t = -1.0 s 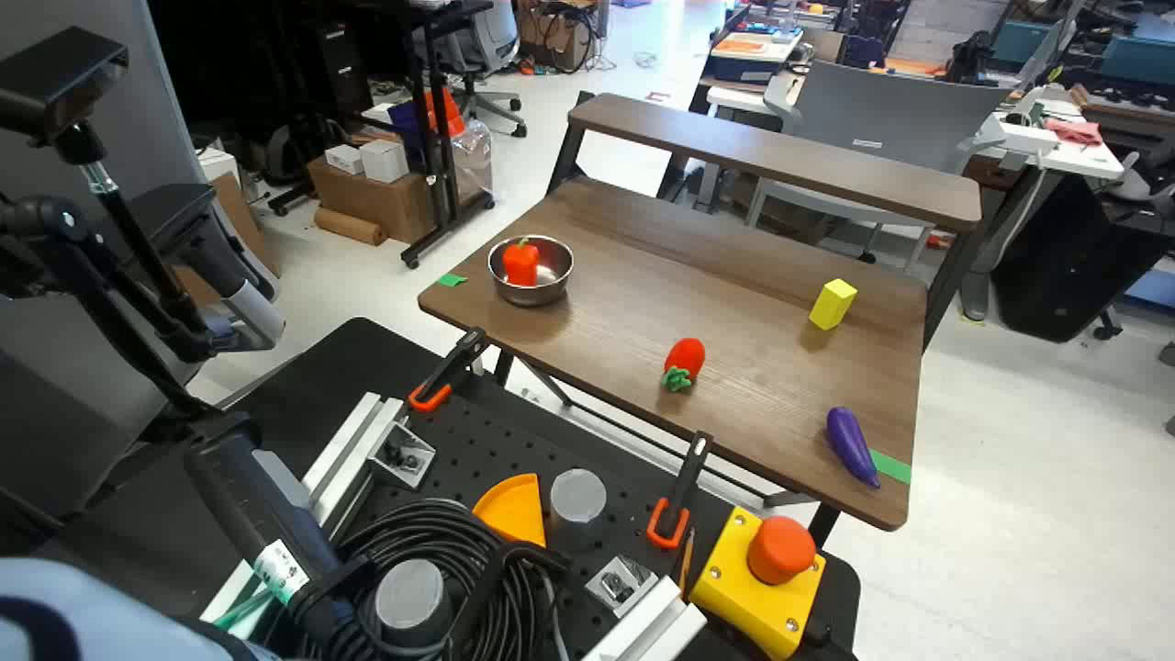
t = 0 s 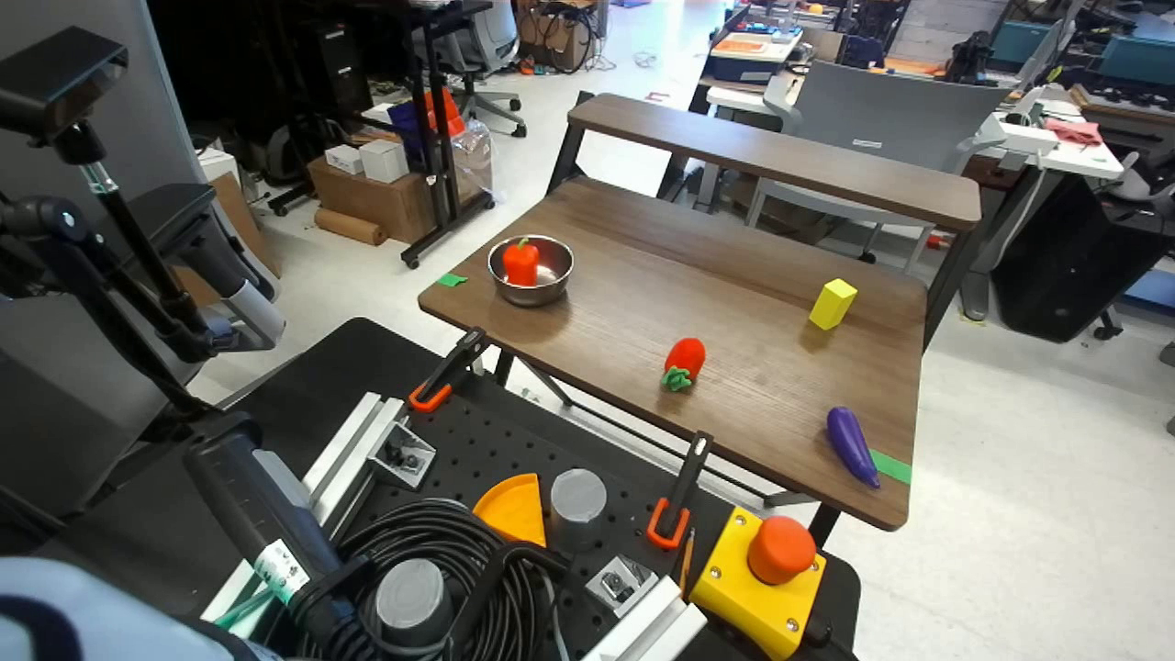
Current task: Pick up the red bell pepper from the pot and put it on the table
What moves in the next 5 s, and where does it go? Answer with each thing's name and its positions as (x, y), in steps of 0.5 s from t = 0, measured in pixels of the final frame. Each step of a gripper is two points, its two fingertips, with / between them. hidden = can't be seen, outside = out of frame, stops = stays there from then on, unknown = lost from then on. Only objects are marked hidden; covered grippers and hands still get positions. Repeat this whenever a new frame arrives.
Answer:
red bell pepper: (521, 264) (521, 264) (521, 264) (521, 264) (521, 264) (521, 264) (521, 264) (521, 264) (523, 265) (524, 252) (519, 211)
gripper: outside outside outside/(530, 2) (570, 93)/(500, 96) (541, 159)/(477, 157) (546, 203)/(485, 199) (556, 240)/(497, 235) (560, 255)/(502, 250) (556, 257)/(502, 254) (544, 264)/(514, 262) (536, 220)/(504, 216)

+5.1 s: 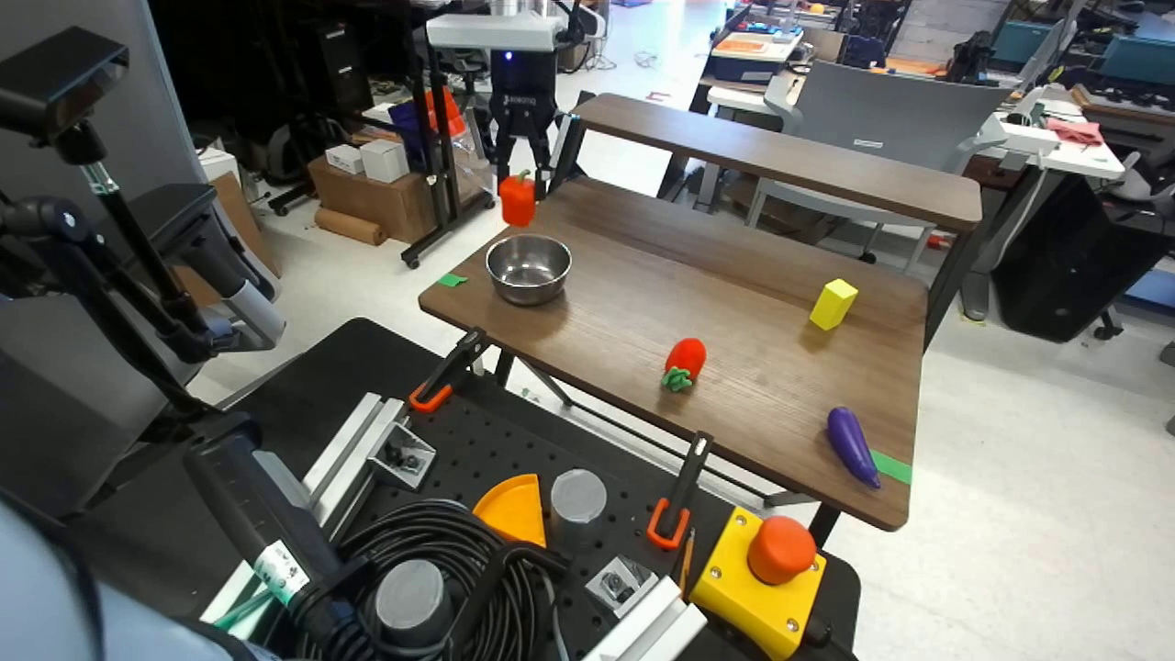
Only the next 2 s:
red bell pepper: (518, 200) (587, 218) (655, 235) (680, 252) (678, 263)
gripper: (540, 199)/(507, 195) (641, 181)/(609, 177) (707, 234)/(678, 229) (698, 260)/(671, 255) (697, 243)/(654, 236)

